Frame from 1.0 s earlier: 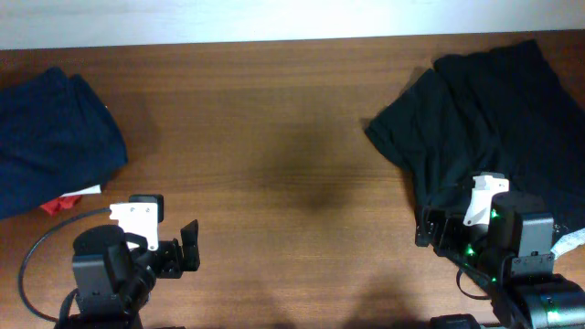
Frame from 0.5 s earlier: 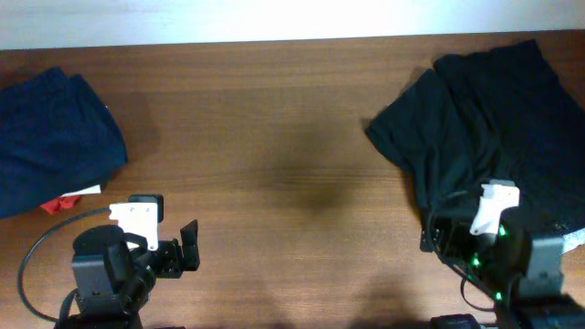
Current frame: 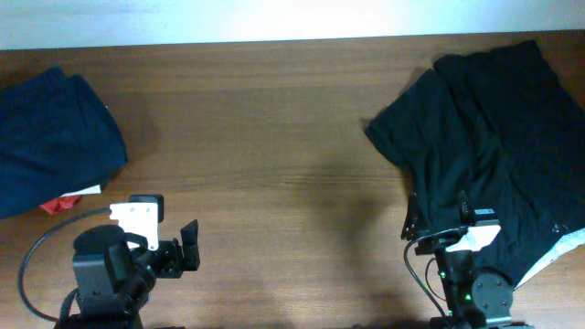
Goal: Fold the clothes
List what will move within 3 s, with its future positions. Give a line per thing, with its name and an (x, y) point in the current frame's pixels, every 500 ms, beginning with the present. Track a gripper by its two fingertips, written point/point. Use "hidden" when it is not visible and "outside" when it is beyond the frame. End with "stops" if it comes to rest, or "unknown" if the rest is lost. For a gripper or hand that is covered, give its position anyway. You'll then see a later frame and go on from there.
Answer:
robot's left gripper: (137, 222)/(192, 221) (138, 222)/(192, 221) (137, 223)/(191, 222) (151, 202)/(204, 207) (155, 207)/(205, 209) stops

